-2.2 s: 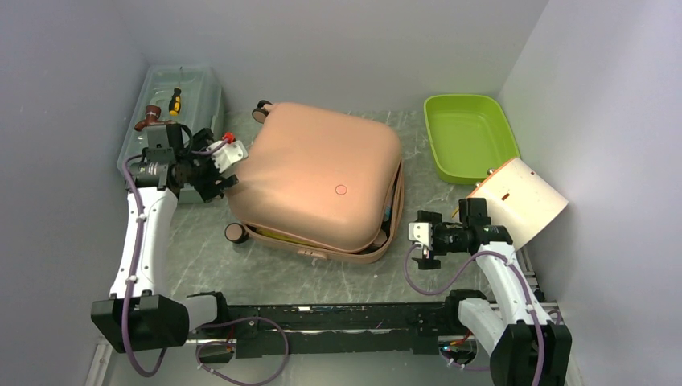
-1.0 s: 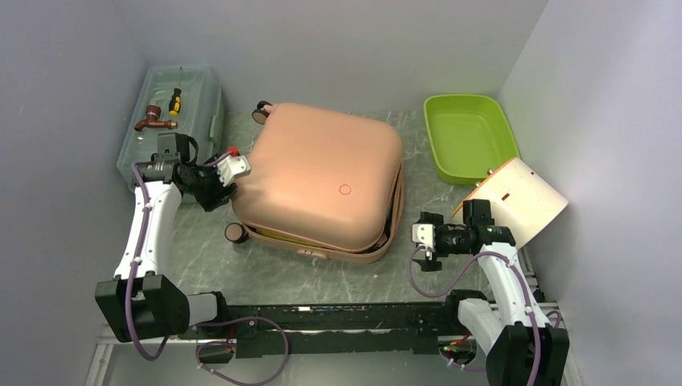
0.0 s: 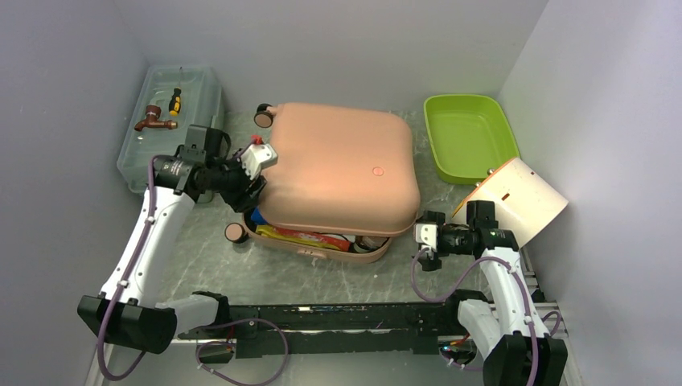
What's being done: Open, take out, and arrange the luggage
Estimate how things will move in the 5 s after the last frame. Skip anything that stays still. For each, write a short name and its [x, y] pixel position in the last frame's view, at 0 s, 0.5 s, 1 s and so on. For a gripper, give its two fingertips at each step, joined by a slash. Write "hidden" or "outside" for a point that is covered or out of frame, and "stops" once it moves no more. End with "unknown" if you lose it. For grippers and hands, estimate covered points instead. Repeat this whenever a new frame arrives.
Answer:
pink hard-shell suitcase: [332, 181] [332, 172] [334, 161] [335, 154] [336, 148] [332, 138] [327, 129] stops
left gripper: [261, 198]/[247, 155] [259, 132]/[236, 90] [263, 98]/[234, 57] [265, 84]/[235, 43] [266, 74]/[235, 34] [260, 70]/[211, 36] [244, 93]/[204, 80] [248, 106]/[210, 91] [247, 118]/[209, 101] [247, 130]/[207, 111] [246, 142]/[206, 121]
right gripper: [418, 261]/[423, 212] [409, 259]/[408, 219] [413, 200]/[428, 164] [423, 138]/[436, 114] [432, 87]/[435, 76] [422, 63]/[425, 53] [408, 44]/[412, 35] [404, 39]/[408, 32] [406, 53]/[412, 45] [408, 67]/[417, 58] [410, 80]/[422, 72]

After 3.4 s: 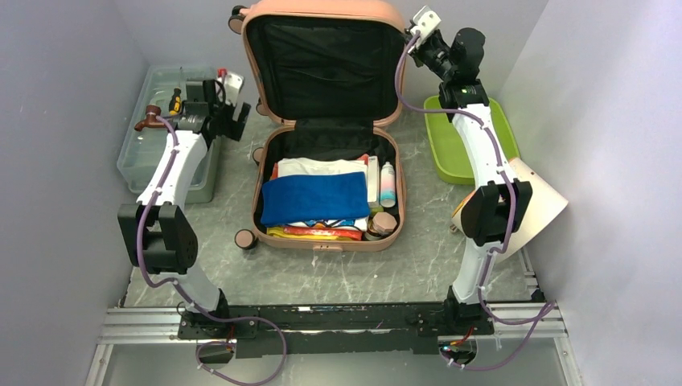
left gripper: [248, 104]/[210, 90] [247, 116]/[209, 99] [247, 128]/[208, 109] [246, 140]/[206, 119] [245, 152]/[205, 129] [244, 164]/[204, 139] [243, 176]/[203, 149] [242, 188]/[202, 159] [242, 200]/[200, 169] [241, 211]/[199, 179] [240, 223]/[198, 189]
right gripper: [404, 37]/[407, 30] [406, 51]/[412, 43] [408, 65]/[417, 56] [410, 79]/[421, 70] [412, 92]/[426, 83] [414, 106]/[431, 96] [416, 120]/[435, 110] [418, 133]/[440, 123] [420, 147]/[445, 136] [422, 161]/[450, 150] [424, 175]/[454, 163]

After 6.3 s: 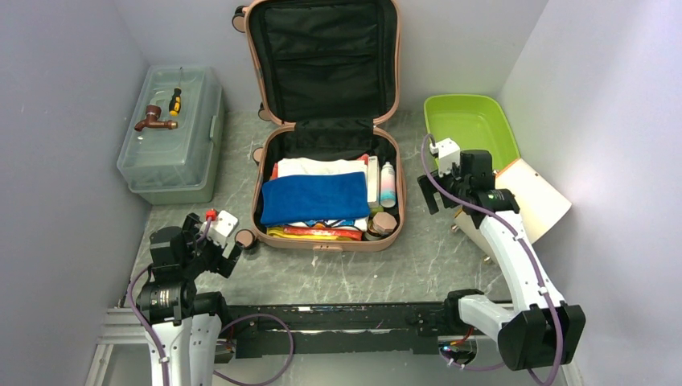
cream round cabinet with orange front: [511, 210] [511, 210] [511, 210] [510, 210] [510, 210] [507, 212] [498, 227] [492, 236] stops
left gripper: [238, 255]/[195, 215] [239, 247]/[196, 208] [240, 239]/[196, 201] [241, 231]/[197, 194] [243, 223]/[198, 187] [244, 218]/[200, 182] stops
right gripper: [429, 211]/[467, 198] [444, 198]/[481, 188] [459, 184]/[495, 179] [473, 170]/[509, 169] [488, 157]/[523, 159] [487, 155]/[521, 160] [469, 173]/[505, 178] [458, 192]/[493, 181] [451, 209]/[482, 176] [413, 238]/[445, 218] [398, 266]/[438, 274]

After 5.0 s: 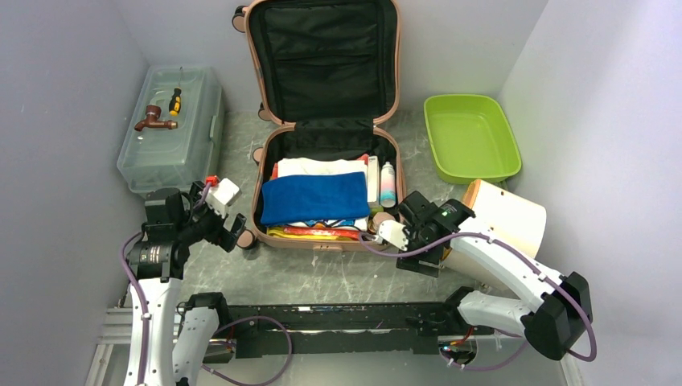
green plastic tub: [471, 138] [471, 138] [471, 138] [471, 138] [471, 138] [471, 138] [470, 138] [465, 138] [461, 137] stops
cream round cabinet with orange front: [491, 234] [495, 234] [507, 240] [513, 245] stops
left gripper: [244, 216]/[198, 183] [244, 216]/[198, 183] [243, 217]/[197, 184] [242, 218]/[195, 184] [243, 209]/[199, 178] [247, 197]/[206, 169] [261, 174]/[228, 151] [261, 150]/[229, 131] [268, 138]/[239, 123] [277, 142]/[257, 132] [270, 145]/[263, 141]
right gripper: [397, 264]/[437, 273] [405, 268]/[445, 280] [416, 263]/[454, 281] [416, 239]/[450, 263] [414, 191]/[446, 202] [413, 146]/[443, 142] [419, 155]/[440, 150] [429, 158]/[436, 156] stops

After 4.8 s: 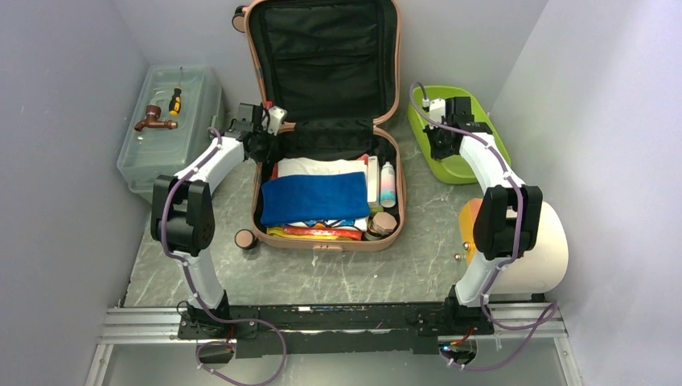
pink hard-shell suitcase: [326, 124] [326, 124] [300, 124] [280, 125] stops
green plastic tub: [457, 134] [455, 133] [453, 131] [448, 132] [441, 136] [423, 149] [418, 151] [422, 154] [421, 164] stops
left gripper: [271, 146]/[263, 142] [268, 144]/[262, 141] [237, 144]/[231, 142] [224, 137]/[211, 135] [224, 115]/[193, 112] [197, 123]/[128, 113] [159, 129]/[72, 140] [146, 128]/[60, 152] [146, 131]/[62, 156] [151, 133]/[68, 157] [209, 203]/[143, 186]
right gripper: [433, 159]/[440, 157] [433, 158]/[440, 156] [431, 158]/[439, 156] [432, 162]/[438, 159] [435, 173]/[440, 168] [429, 198]/[432, 191] [427, 207]/[429, 199] [428, 208]/[429, 199] [424, 213]/[428, 182] [407, 222]/[407, 178] [398, 209]/[398, 195]

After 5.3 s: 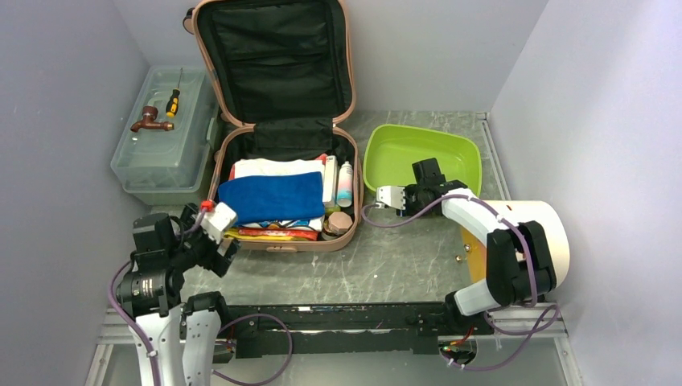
left gripper: [235, 243]/[191, 206] [258, 279]/[226, 226] [260, 283]/[229, 229] [260, 282]/[228, 228] [259, 281]/[228, 227] [259, 279]/[227, 225] [259, 279]/[227, 224] [257, 272]/[221, 218] stops
right gripper: [397, 207]/[397, 197] [404, 207]/[404, 198] [406, 211]/[406, 202] [404, 211]/[404, 202] [403, 211]/[402, 202] [401, 211]/[400, 202] [402, 214]/[401, 205] [406, 213]/[406, 205] [400, 223]/[399, 198] [384, 207]/[387, 178] [366, 188]/[374, 158]

